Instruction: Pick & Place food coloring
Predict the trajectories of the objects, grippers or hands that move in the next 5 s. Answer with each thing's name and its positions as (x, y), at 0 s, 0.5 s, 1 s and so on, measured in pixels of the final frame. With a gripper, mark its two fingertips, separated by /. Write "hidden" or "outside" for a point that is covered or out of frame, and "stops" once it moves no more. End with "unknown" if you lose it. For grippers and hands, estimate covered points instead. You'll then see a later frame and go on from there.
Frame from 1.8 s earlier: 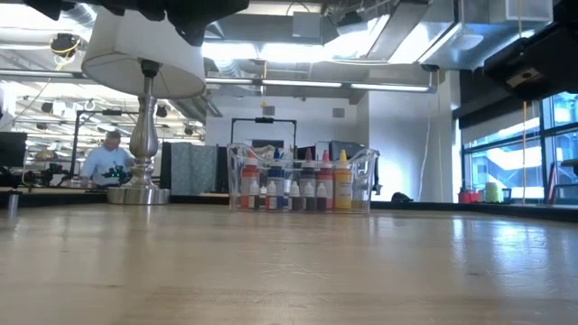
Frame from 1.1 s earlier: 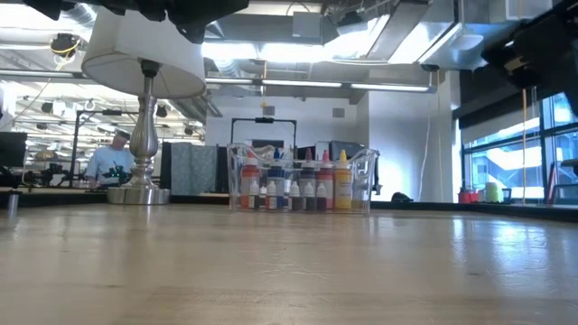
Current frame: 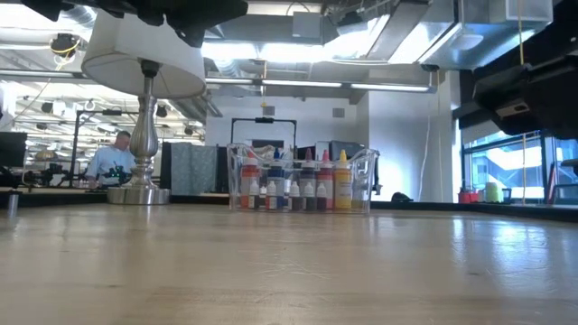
small dark food coloring bottle: hidden hidden hidden hidden hidden (356, 71) (344, 137) (341, 177) (340, 183) (332, 172) (324, 169)
robot's left gripper: (246, 7)/outside (246, 6)/outside (246, 6)/outside (246, 7)/outside (246, 7)/outside (246, 6)/outside (246, 7)/outside (243, 17)/(233, 3) stops
robot's right gripper: outside outside outside outside outside (380, 65)/(375, 69) (341, 132)/(341, 134) (338, 174)/(339, 175) (338, 178)/(338, 179) (328, 169)/(329, 169) (321, 163)/(322, 163)

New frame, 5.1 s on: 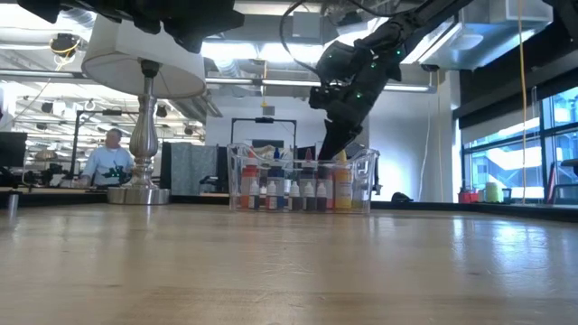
small dark food coloring bottle: (322, 168) (320, 182) (318, 187) (316, 195) stops
robot's left gripper: (243, 19)/(233, 5) (242, 21)/(232, 7) (241, 24)/(231, 11) (241, 25)/(231, 11) (241, 25)/(231, 11) (241, 25)/(230, 12) (238, 34)/(227, 22) outside (250, 20)/outside (89, 52)/outside outside
robot's right gripper: (320, 162)/(321, 163) (318, 176)/(319, 177) (317, 181)/(318, 181) (317, 187)/(318, 187) (317, 187)/(319, 187) (317, 164)/(319, 165) (346, 91)/(341, 96) (403, 91)/(390, 95) (402, 96)/(390, 99) (409, 106)/(396, 110) (409, 106)/(397, 111)

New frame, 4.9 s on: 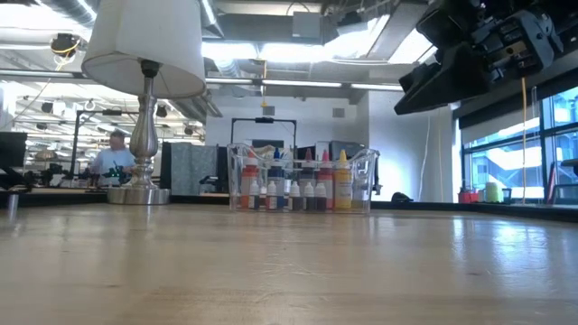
small white-capped food coloring bottle: hidden hidden hidden hidden hidden hidden hidden hidden hidden (129, 117) (292, 99)
robot's left gripper: outside outside outside outside outside outside outside outside outside (131, 120)/(138, 119) (338, 86)/(344, 80)
robot's right gripper: (409, 106)/(397, 111) (407, 103)/(395, 108) (410, 108)/(398, 113) (410, 108)/(398, 113) (411, 109)/(399, 115) (411, 109)/(399, 114) (411, 109)/(399, 115) (411, 109)/(399, 115) (411, 109)/(399, 115) (394, 50)/(380, 55) (424, 33)/(403, 43)

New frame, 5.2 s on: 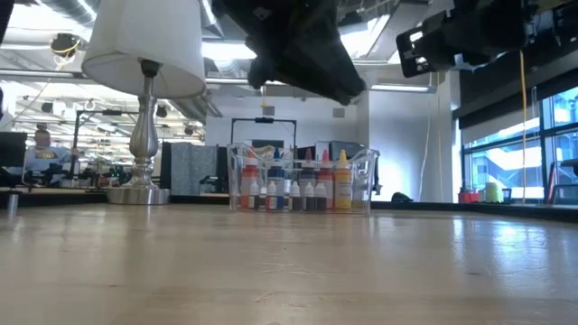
small white-capped food coloring bottle: (357, 91) (368, 127) (379, 130) (388, 121) (385, 116) (374, 108) (362, 100) (353, 109) (347, 142) (342, 175) (339, 190)
robot's left gripper: (349, 95)/(357, 89) (363, 142)/(372, 135) (374, 134)/(383, 126) (380, 128)/(389, 119) (382, 126)/(391, 117) (379, 129)/(391, 117) (317, 107)/(328, 96) (253, 165)/(258, 170) (269, 115)/(266, 105) (258, 100)/(253, 88) (256, 103)/(251, 92)
robot's right gripper: (440, 36)/(416, 45) (424, 96)/(384, 108) (411, 113)/(374, 123) (405, 108)/(381, 115) (404, 107)/(391, 111) (405, 109)/(395, 112) (393, 119)/(386, 120) (354, 103)/(352, 103) (345, 152)/(344, 152) (341, 173)/(340, 173) (341, 183)/(340, 183)

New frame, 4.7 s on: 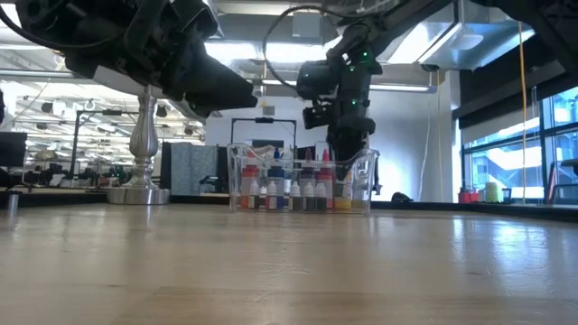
robot's left gripper: (257, 101)/(252, 91) (256, 103)/(251, 92) (256, 103)/(251, 92) (256, 103)/(251, 92) (256, 103)/(251, 93) (255, 107)/(250, 96) (244, 80)/(231, 62) (242, 63)/(229, 43) (242, 64)/(229, 42) (249, 72)/(233, 45) (211, 52)/(208, 20)
robot's right gripper: (341, 179)/(340, 179) (341, 184)/(341, 184) (341, 189)/(340, 189) (340, 190)/(338, 190) (344, 186)/(342, 186) (323, 121)/(321, 124) (357, 72)/(349, 78) (414, 103)/(399, 108) (403, 95)/(389, 99) (391, 118)/(376, 119) (387, 159)/(373, 158)

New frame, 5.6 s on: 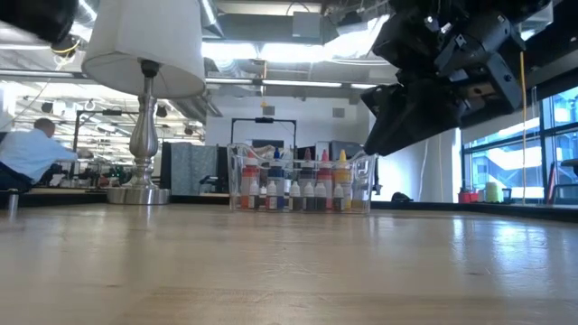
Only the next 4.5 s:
small white-capped food coloring bottle: hidden hidden hidden hidden hidden hidden (7, 179) (259, 128) (369, 32) (333, 22)
robot's left gripper: outside outside outside outside outside outside outside (284, 134)/(283, 118) outside outside
robot's right gripper: (381, 153)/(368, 153) (380, 152)/(367, 152) (380, 152)/(367, 152) (380, 152)/(367, 152) (379, 152)/(367, 152) (374, 146)/(362, 146) (385, 157)/(372, 156) (381, 101)/(362, 105) (405, 90)/(393, 89) (371, 24)/(368, 19)

